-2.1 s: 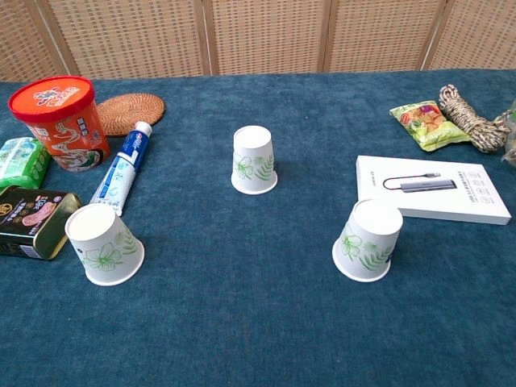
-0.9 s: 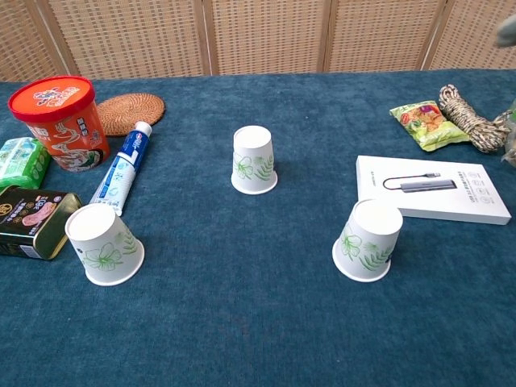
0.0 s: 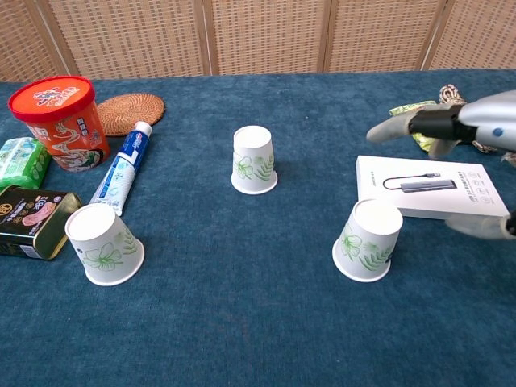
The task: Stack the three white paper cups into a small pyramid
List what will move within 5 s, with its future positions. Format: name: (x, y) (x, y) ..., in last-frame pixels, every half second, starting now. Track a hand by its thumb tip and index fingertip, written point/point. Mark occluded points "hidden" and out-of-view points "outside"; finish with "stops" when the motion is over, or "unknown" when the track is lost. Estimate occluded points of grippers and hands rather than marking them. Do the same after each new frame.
white paper cup with leaf print: (368, 240) (368, 240) (368, 240) (368, 242) (366, 244) (348, 232) (309, 219) (292, 212) (297, 210) stops
right robot hand: (446, 221)/(368, 137) (419, 244)/(346, 172) (409, 252)/(339, 187) (393, 256)/(332, 206) (384, 250)/(338, 227) (368, 236)/(321, 214) (323, 224)/(281, 204) (304, 216)/(259, 191) (316, 212)/(258, 173) (358, 160)/(299, 108) (423, 88)/(370, 21)

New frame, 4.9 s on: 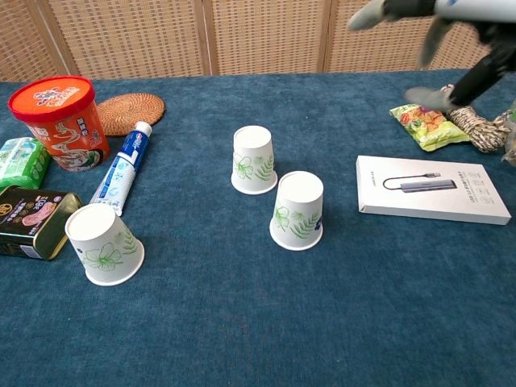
white paper cup with leaf print: (105, 245) (105, 245) (105, 245) (105, 245) (104, 246) (116, 234) (151, 211) (195, 204) (227, 209) (241, 212) (244, 212)
left robot hand: outside (0, 202)/(10, 124) (39, 263)/(107, 192) (81, 268)/(139, 208) (102, 261)/(141, 229) (121, 242)/(155, 217) (157, 219)/(190, 194) (203, 212)/(233, 187) (236, 221)/(263, 194) (244, 228)/(277, 193) (242, 228)/(286, 164)
right robot hand: (406, 94)/(350, 27) (493, 62)/(451, 0) outside outside outside outside outside outside outside outside outside

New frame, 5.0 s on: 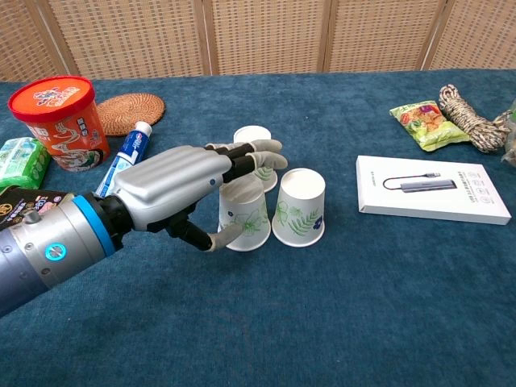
white paper cup with leaf print: (254, 160) (254, 160) (254, 160) (254, 160) (254, 160) (254, 160) (256, 160) (258, 149) (258, 118) (244, 125) (256, 149)
left robot hand: (242, 228)/(286, 164) (198, 179)/(249, 102) (187, 139)/(235, 80) (217, 154)/(262, 107) (248, 165)/(286, 125) (253, 165)/(279, 142) (258, 163)/(278, 149) (260, 151)/(280, 137) (257, 118)/(282, 102) (240, 123)/(272, 110) (252, 150)/(286, 136)

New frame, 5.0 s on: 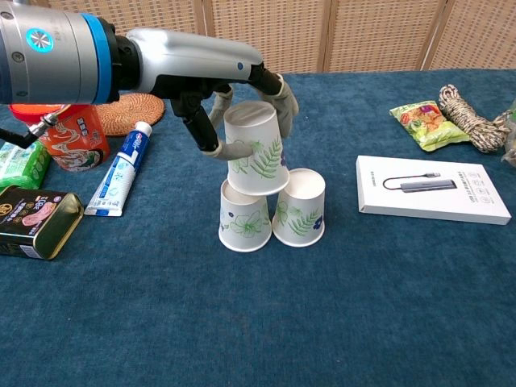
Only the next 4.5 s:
white paper cup with leaf print: (256, 149) (259, 159) (259, 159) (262, 158) stops
left robot hand: (252, 150)/(286, 136) (256, 160)/(289, 146) (257, 160)/(290, 147) (260, 159)/(295, 144) (262, 161)/(307, 132) (261, 158)/(319, 108) (233, 139)/(298, 74) (196, 117)/(264, 44) outside outside

